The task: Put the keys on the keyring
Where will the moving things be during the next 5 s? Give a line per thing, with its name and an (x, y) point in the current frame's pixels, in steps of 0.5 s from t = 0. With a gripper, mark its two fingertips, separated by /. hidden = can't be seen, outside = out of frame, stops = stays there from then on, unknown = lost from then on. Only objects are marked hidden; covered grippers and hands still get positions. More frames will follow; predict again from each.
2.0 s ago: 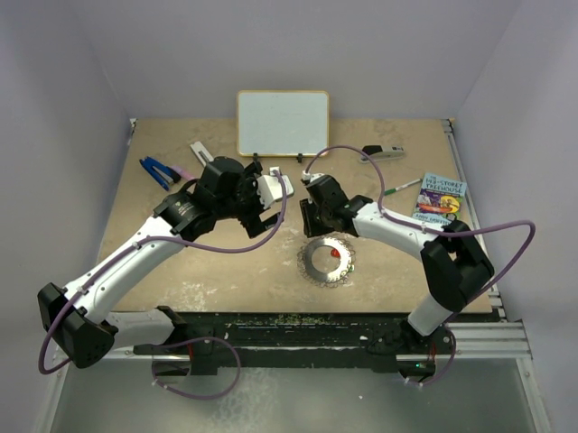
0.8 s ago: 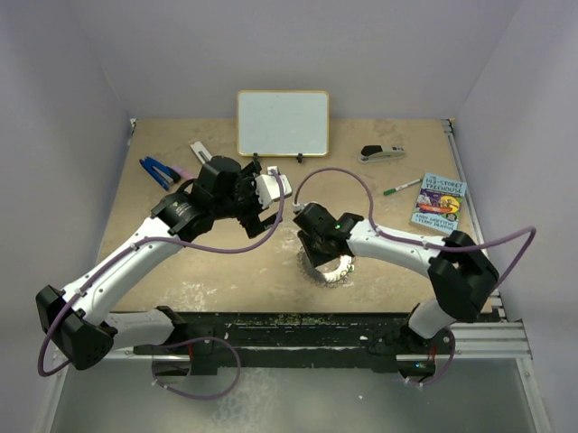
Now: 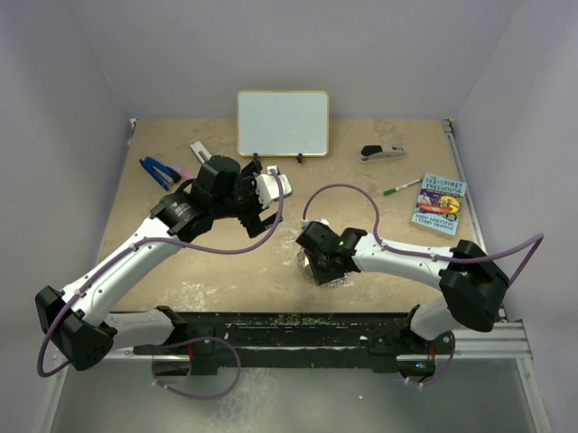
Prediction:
large metal keyring disc with small loops: (326, 261) (325, 260) (315, 262) (300, 265) (294, 267) (289, 266) (286, 268) (285, 272) (282, 264) (281, 258) (284, 264)
key with red tag: hidden hidden hidden (315, 281) hidden hidden hidden (313, 269) hidden (306, 273) (309, 269)
robot's left gripper: (262, 188)/(275, 221) (262, 187)/(275, 221) (271, 190)/(281, 225) (302, 205)/(303, 239) (303, 219)/(303, 251) (301, 222)/(300, 255) (293, 223)/(291, 257) (303, 224)/(296, 258) (298, 231)/(294, 260) (298, 230)/(294, 253) (299, 229)/(293, 253)
robot's right gripper: (319, 281)/(326, 278) (323, 283)/(325, 282) (324, 267)/(324, 267) (310, 250)/(310, 250) (302, 242)/(302, 242) (295, 242)/(295, 242) stops

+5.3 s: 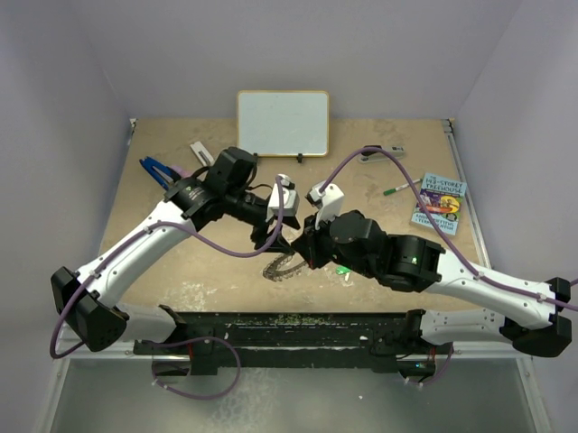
large metal keyring disc with small loops: (286, 264) (288, 262) (290, 259) (294, 256) (299, 254) (302, 254) (297, 248) (290, 233) (281, 214) (276, 208) (275, 214)
key with red tag: (312, 265) hidden hidden hidden (320, 264) (330, 267) (323, 265) (308, 245) (298, 224) (297, 214) (296, 216)
robot's left gripper: (301, 229)/(296, 253) (299, 238)/(295, 253) (301, 238)/(298, 251) (302, 243)/(301, 247) (302, 243)/(302, 244) (302, 243)/(302, 243) (299, 240)/(299, 240) (286, 239)/(286, 240) (281, 221)/(281, 221) (276, 212)/(276, 213) (276, 212)/(277, 212)
robot's right gripper: (292, 243)/(292, 243) (295, 242)/(295, 242) (295, 241)/(295, 241) (298, 237)/(298, 237) (299, 238)/(299, 238) (307, 237)/(307, 237) (313, 230)/(316, 229) (323, 234)/(328, 233) (322, 243)/(336, 242) (328, 238)/(341, 238) (327, 243)/(342, 244)

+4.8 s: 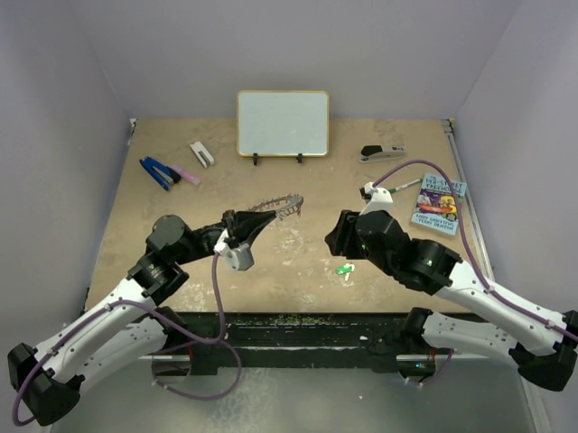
large metal keyring disc with small loops: (275, 208) (275, 219) (274, 222) (274, 221) (274, 220) (274, 218) (275, 217) (276, 218) (274, 224) (271, 231) (270, 230)
key with red tag: (299, 212) (294, 221) (287, 224) (286, 224) (285, 223) (289, 225) (291, 225) (294, 226) (292, 229) (288, 231) (287, 231)
key with green tag: (345, 271) (345, 271) (345, 271) (345, 271) (345, 271) (345, 271) (345, 271) (339, 260) (321, 242) (302, 231) (292, 230)
robot's right gripper: (326, 237)/(342, 237) (334, 265)/(349, 266) (348, 267)/(359, 269) (351, 261)/(358, 262) (347, 260)/(353, 261) (349, 262)/(352, 263) (352, 263)/(352, 263) (347, 252)/(347, 252) (323, 235)/(323, 235) (302, 224)/(302, 224) (288, 224)/(288, 224)

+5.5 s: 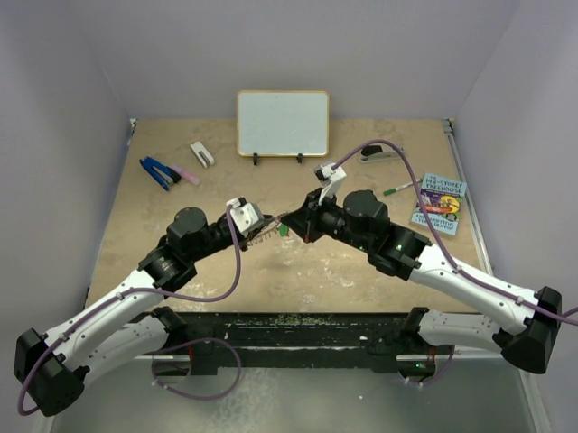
robot's right gripper: (282, 218)/(282, 218) (280, 219)/(280, 219) (278, 218)/(278, 218) (279, 218)/(279, 218) (280, 220)/(280, 220) (282, 219)/(282, 219) (284, 218)/(284, 218) (290, 227)/(290, 227) (287, 226)/(287, 226) (283, 223)/(283, 223) (284, 221)/(284, 221)

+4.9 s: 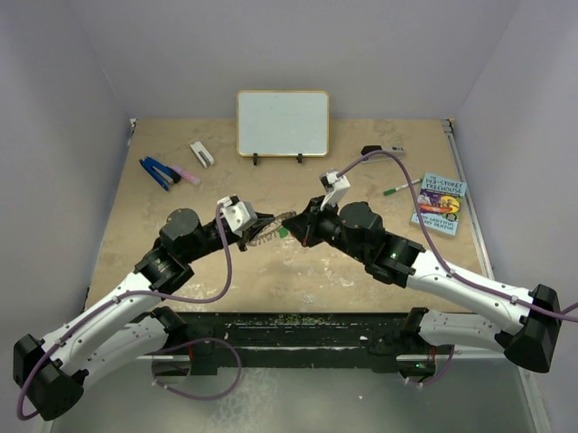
large metal keyring disc with small loops: (271, 229) (271, 229) (270, 228) (270, 228) (270, 228) (270, 228) (269, 228) (268, 229) (259, 262) (254, 282) (254, 282)
key with red tag: hidden hidden hidden (292, 233) (291, 232) (291, 232) (289, 232) (287, 233) (283, 259) (279, 255) (279, 255)
key with green tag: (283, 231) (283, 229) (282, 229) (282, 228) (282, 228) (283, 227) (283, 228) (281, 229) (284, 233) (292, 237) (310, 252)
robot's left gripper: (274, 215)/(274, 216) (274, 216)/(274, 216) (274, 216)/(274, 216) (274, 216)/(274, 216) (274, 215)/(274, 215) (274, 214)/(274, 215) (273, 214)/(273, 214) (273, 214)/(273, 214) (271, 207)/(271, 208) (270, 221)/(271, 222) (272, 239)/(277, 264)
robot's right gripper: (284, 222)/(284, 222) (285, 217)/(285, 217) (283, 216)/(283, 216) (284, 218)/(284, 218) (286, 217)/(286, 217) (286, 217)/(286, 217) (285, 218)/(285, 218) (285, 219)/(285, 219) (286, 225)/(286, 225) (298, 225)/(298, 225) (310, 242)/(310, 242)

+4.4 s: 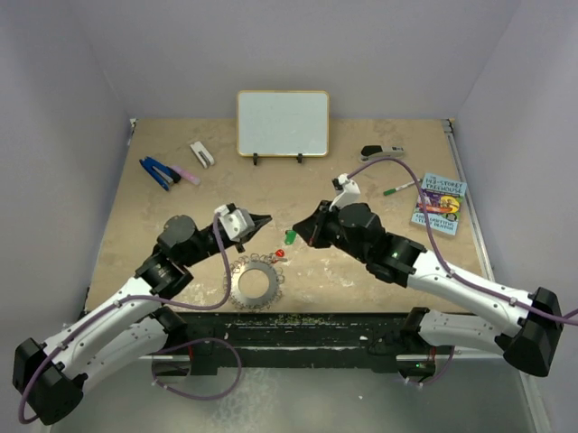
key with green tag: (290, 235) (310, 252) (308, 254) (306, 257) (314, 254) (314, 256) (313, 257) (312, 259) (311, 261) (310, 271) (309, 281)
robot's left gripper: (271, 217)/(271, 217) (271, 237)/(276, 262) (286, 262)/(283, 284) (290, 266)/(285, 281) (283, 276)/(283, 276) (278, 258)/(278, 258) (285, 255)/(282, 270) (266, 225)/(269, 243) (263, 230)/(267, 248) (266, 230)/(262, 247) (261, 238)/(256, 254)
robot's right gripper: (295, 226)/(295, 226) (310, 243)/(310, 243) (310, 247)/(310, 247) (310, 250)/(310, 250) (316, 247)/(316, 247) (316, 249)/(316, 249) (317, 249)/(317, 249) (316, 251)/(316, 251) (314, 254)/(314, 254) (314, 260)/(314, 260) (315, 261)/(316, 261)

